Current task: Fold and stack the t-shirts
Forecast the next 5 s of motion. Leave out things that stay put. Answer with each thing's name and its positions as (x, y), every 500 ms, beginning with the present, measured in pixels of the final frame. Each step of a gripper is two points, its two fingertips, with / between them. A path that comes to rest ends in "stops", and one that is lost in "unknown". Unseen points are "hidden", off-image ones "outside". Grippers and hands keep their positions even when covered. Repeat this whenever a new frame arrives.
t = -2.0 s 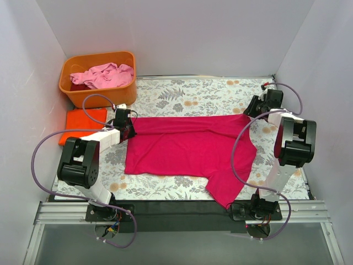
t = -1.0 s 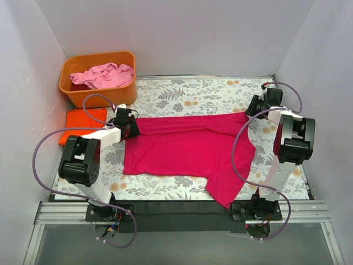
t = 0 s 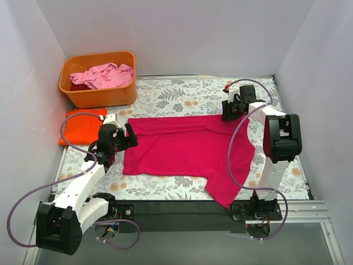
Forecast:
robot's right gripper: (221, 119)/(226, 118) (216, 120)/(220, 119) (217, 121)/(217, 121) (216, 131)/(217, 131) (218, 139)/(225, 138) (233, 128)/(241, 127) (236, 133)/(239, 133) (240, 142)/(241, 142) (227, 141)/(237, 141) (214, 136)/(222, 137) (210, 138)/(217, 139)

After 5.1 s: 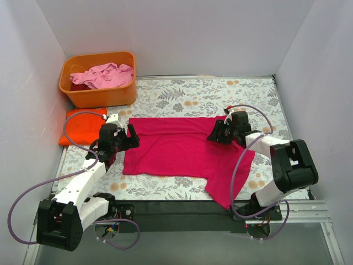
robot's left gripper: (122, 142)/(139, 138) (122, 142)/(139, 138) (123, 142)/(139, 139) (123, 143)/(139, 139) (126, 134)/(136, 130) (129, 138)/(136, 134) (129, 141)/(130, 140) (122, 143)/(130, 138) (126, 120)/(134, 115) (132, 127)/(138, 123) (131, 126)/(138, 122)
robot's right gripper: (207, 139)/(214, 140) (198, 148)/(205, 147) (209, 137)/(217, 135) (201, 146)/(207, 143) (235, 121)/(242, 122) (241, 122)/(248, 124) (243, 129)/(244, 129) (243, 127)/(248, 129) (241, 110)/(246, 111) (240, 115)/(243, 116) (245, 115)/(247, 116)

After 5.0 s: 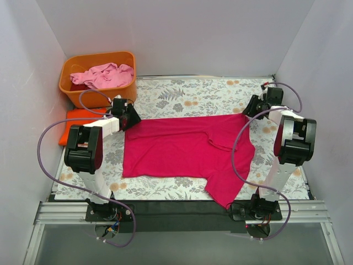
magenta t-shirt: (194, 152) (194, 152) (194, 147) (194, 142) (194, 136) (194, 136) (194, 136) (194, 136) (194, 136) (195, 138) (196, 133)
robot's left gripper: (131, 126)/(140, 120) (131, 128)/(141, 122) (134, 123)/(143, 118) (129, 120)/(145, 111) (115, 146)/(131, 135) (123, 163)/(132, 156) (127, 159)/(131, 156) (129, 159)/(131, 157) (129, 158)/(130, 157) (125, 158)/(127, 157) (126, 151)/(127, 149)
robot's right gripper: (242, 113)/(248, 115) (234, 120)/(240, 122) (237, 113)/(243, 116) (239, 105)/(250, 109) (240, 110)/(256, 115) (240, 128)/(255, 134) (243, 136)/(258, 142) (244, 148)/(253, 152) (245, 154)/(249, 156) (250, 154)/(251, 154) (252, 137)/(253, 137)

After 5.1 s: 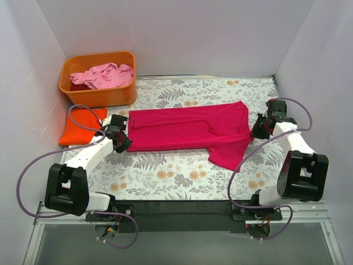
magenta t-shirt: (196, 131) (196, 129) (196, 128) (196, 128) (195, 128) (195, 127) (194, 126) stops
robot's left gripper: (125, 148)/(127, 146) (126, 139)/(127, 138) (127, 138)/(129, 136) (125, 136)/(131, 131) (156, 138)/(171, 134) (193, 148)/(208, 146) (206, 152)/(213, 152) (213, 133)/(215, 133) (206, 124)/(209, 123) (205, 121)/(208, 120) (204, 121)/(206, 120)
robot's right gripper: (252, 135)/(253, 136) (250, 130)/(251, 130) (248, 130)/(249, 130) (244, 127)/(254, 130) (233, 151)/(244, 154) (231, 157)/(238, 159) (232, 159)/(235, 160) (233, 133)/(234, 134) (229, 109)/(230, 109) (226, 105)/(227, 105) (223, 104)/(224, 104)

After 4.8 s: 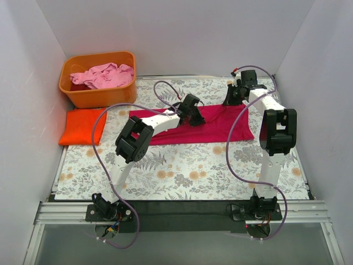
robot's left gripper: (203, 123)/(205, 121) (201, 124)/(204, 122) (184, 123)/(194, 117) (142, 132)/(149, 128) (136, 140)/(142, 137) (135, 142)/(141, 139) (135, 144)/(140, 140) (134, 144)/(140, 141) (134, 145)/(140, 141) (134, 136)/(141, 131) (136, 134)/(146, 128)
robot's right gripper: (223, 105)/(224, 105) (228, 109)/(229, 109) (224, 109)/(232, 110) (178, 122)/(183, 117) (169, 133)/(171, 128) (169, 134)/(171, 130) (169, 135)/(170, 132) (169, 132)/(169, 132) (169, 128)/(169, 127) (169, 123)/(170, 120) (183, 124)/(188, 120)

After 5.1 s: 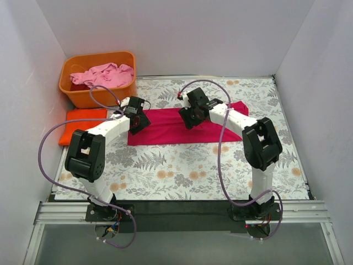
robot's left gripper: (138, 131)/(146, 125) (142, 131)/(144, 130) (140, 130)/(144, 127) (133, 131)/(143, 123) (131, 140)/(139, 135) (129, 141)/(137, 135) (124, 142)/(136, 133) (119, 143)/(132, 135) (114, 148)/(127, 140) stops
robot's right gripper: (187, 127)/(195, 122) (198, 134)/(207, 130) (206, 134)/(215, 132) (229, 131)/(237, 132) (246, 134)/(251, 137) (251, 133)/(254, 135) (240, 121)/(244, 123) (202, 98)/(206, 98) (195, 112)/(198, 113) (198, 122)/(200, 122) (200, 122)/(202, 123)

